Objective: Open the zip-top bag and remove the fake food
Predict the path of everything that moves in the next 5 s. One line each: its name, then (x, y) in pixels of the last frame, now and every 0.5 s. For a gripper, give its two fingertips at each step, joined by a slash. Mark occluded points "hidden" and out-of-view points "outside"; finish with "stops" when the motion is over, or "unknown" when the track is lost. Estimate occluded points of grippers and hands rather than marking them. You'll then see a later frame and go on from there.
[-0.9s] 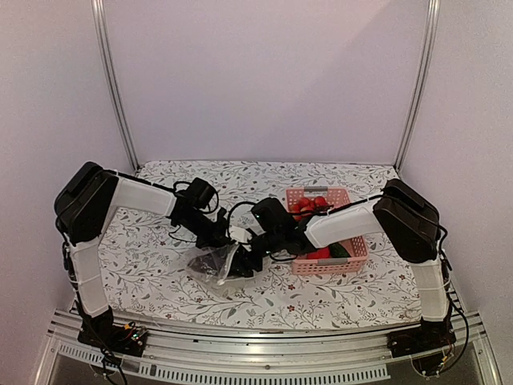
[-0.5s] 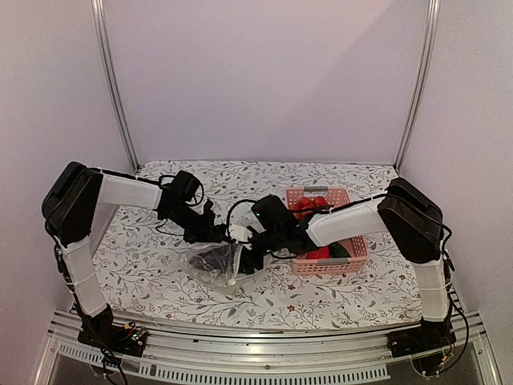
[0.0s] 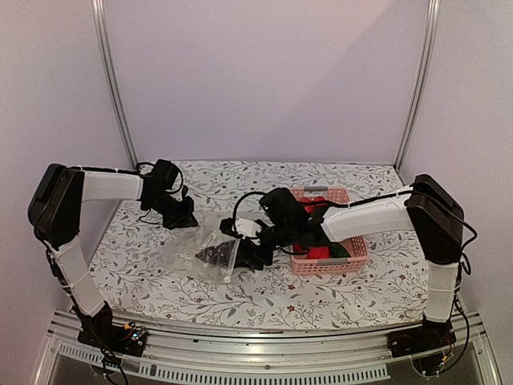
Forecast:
clear zip-top bag: (202, 249) (195, 242) (198, 245) (201, 247) (204, 245) (212, 245) (215, 245) (212, 250) (209, 256) stops
dark purple toy eggplant: (225, 254) (238, 243) (278, 232) (316, 222) (329, 230) (331, 239) (329, 244) stops
robot's left gripper: (197, 225)/(197, 225) (188, 224)/(188, 224) (184, 225)/(184, 225) (185, 224)/(185, 224) (187, 220)/(187, 220) (193, 225)/(193, 225) (188, 217)/(199, 207) (191, 236)/(204, 227) (192, 261)/(204, 253) (181, 264)/(199, 253) (186, 215)/(209, 202)
robot's right gripper: (234, 263)/(237, 242) (245, 253)/(250, 231) (280, 251)/(288, 229) (318, 229)/(332, 216) (334, 238)/(350, 230) (329, 225)/(353, 217) (289, 188)/(308, 179) (216, 224)/(229, 210) (221, 270)/(232, 257) (228, 279)/(238, 265) (222, 259)/(238, 239)

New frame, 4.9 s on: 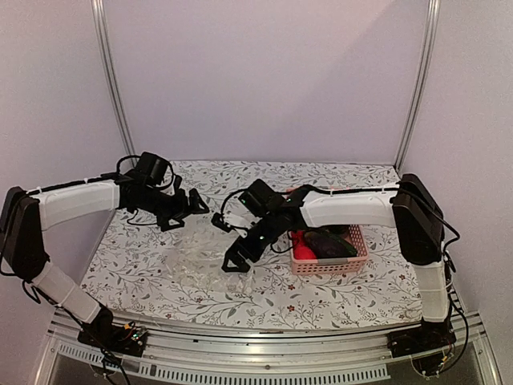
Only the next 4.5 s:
robot's left gripper: (185, 225)/(208, 211) (181, 168)/(206, 157) (164, 193)/(192, 184) (159, 208)/(187, 200) (128, 205)/(156, 194) (103, 212)/(133, 206) (103, 210)/(131, 206) (106, 201)/(133, 197) (113, 198)/(139, 196) (115, 198)/(141, 197)
robot's right gripper: (225, 268)/(240, 248) (261, 180)/(280, 168) (342, 185)/(361, 182) (353, 202)/(371, 203) (371, 204)/(391, 202) (397, 203)/(421, 208) (396, 199)/(419, 201) (393, 196)/(416, 195) (379, 196)/(403, 191) (383, 196)/(407, 193)

